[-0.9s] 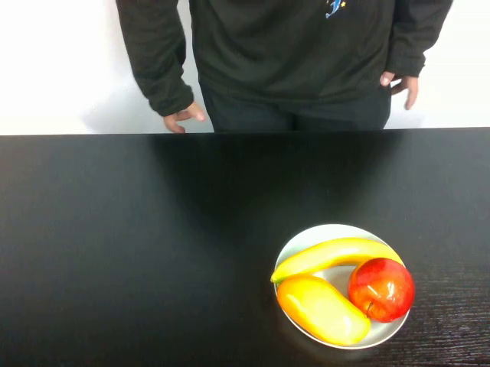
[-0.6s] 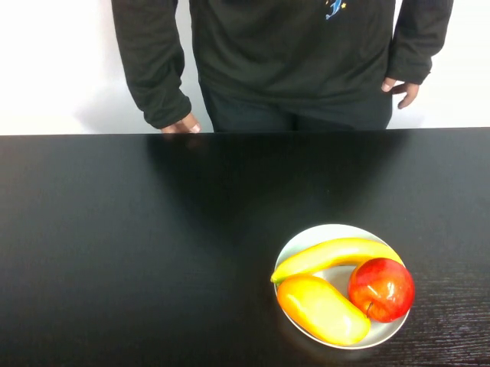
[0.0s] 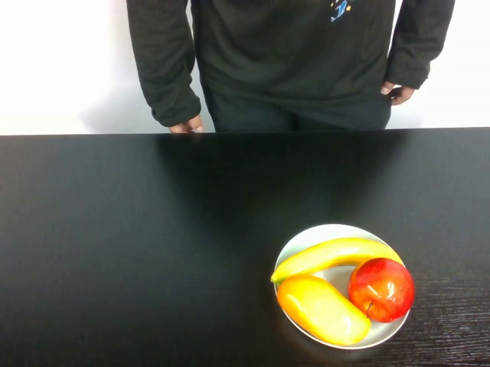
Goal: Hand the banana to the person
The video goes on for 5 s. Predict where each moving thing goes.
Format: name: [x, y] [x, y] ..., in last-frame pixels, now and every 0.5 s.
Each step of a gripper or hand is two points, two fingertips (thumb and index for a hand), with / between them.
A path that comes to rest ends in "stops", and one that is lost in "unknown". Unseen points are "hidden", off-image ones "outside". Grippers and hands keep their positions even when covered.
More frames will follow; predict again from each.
yellow banana: [338, 255] [338, 255] [338, 255] [338, 255] [338, 255] [338, 255] [340, 257] [342, 259] [386, 223] [413, 169] [330, 122]
red apple: [381, 290] [381, 290] [381, 290] [381, 290] [381, 290] [381, 290] [385, 294] [381, 304] [380, 307] [380, 304] [381, 302]
yellow-orange mango: [322, 310] [322, 310] [322, 310] [322, 310] [322, 310] [322, 310] [323, 310] [316, 308] [309, 303] stops
black robot gripper: outside outside outside [488, 272]/[482, 258] [392, 266]/[371, 243] [361, 272]/[341, 260] [356, 280]/[337, 270] [354, 284]/[337, 270] [394, 252]/[375, 232] [428, 222]/[405, 186] [343, 164]/[329, 137]
hand on the left: [200, 131]/[186, 138] [206, 130]/[192, 136] [203, 130]/[190, 136] [201, 129]/[189, 135] [204, 130]/[191, 135] [203, 130]/[191, 135] [200, 127]/[193, 133] [200, 124]/[194, 131] [198, 118]/[210, 145] [213, 152]/[282, 202] [222, 158]/[301, 213]
hand on the right: [384, 93]/[393, 104] [390, 83]/[393, 88] [390, 81]/[391, 87] [390, 83]/[393, 89] [390, 83]/[392, 89] [390, 83]/[392, 89] [390, 81]/[391, 87] [390, 80]/[397, 93] [390, 80]/[393, 90] [398, 70]/[403, 81] [398, 69]/[404, 82]

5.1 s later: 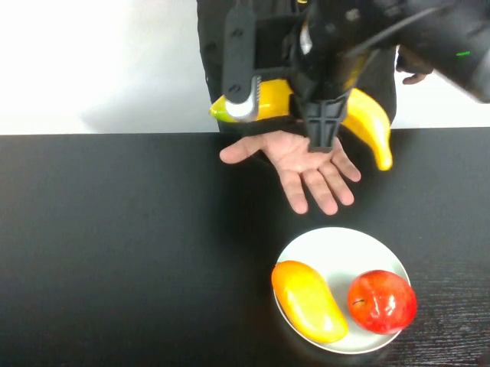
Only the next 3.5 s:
yellow banana: [309, 112] [297, 135] [299, 138] [300, 139] [298, 134] [292, 132] [285, 131] [280, 130]
black robot gripper: [320, 151]/[309, 128] [305, 171]/[296, 145] [291, 148]/[288, 127] [279, 131]/[282, 112] outside outside outside outside
hand on the left: [223, 157]/[302, 212] [211, 159]/[284, 196] [220, 151]/[276, 172] [231, 142]/[269, 152] [243, 136]/[264, 144] [242, 133]/[258, 140] [232, 132]/[250, 138] [227, 131]/[245, 137]

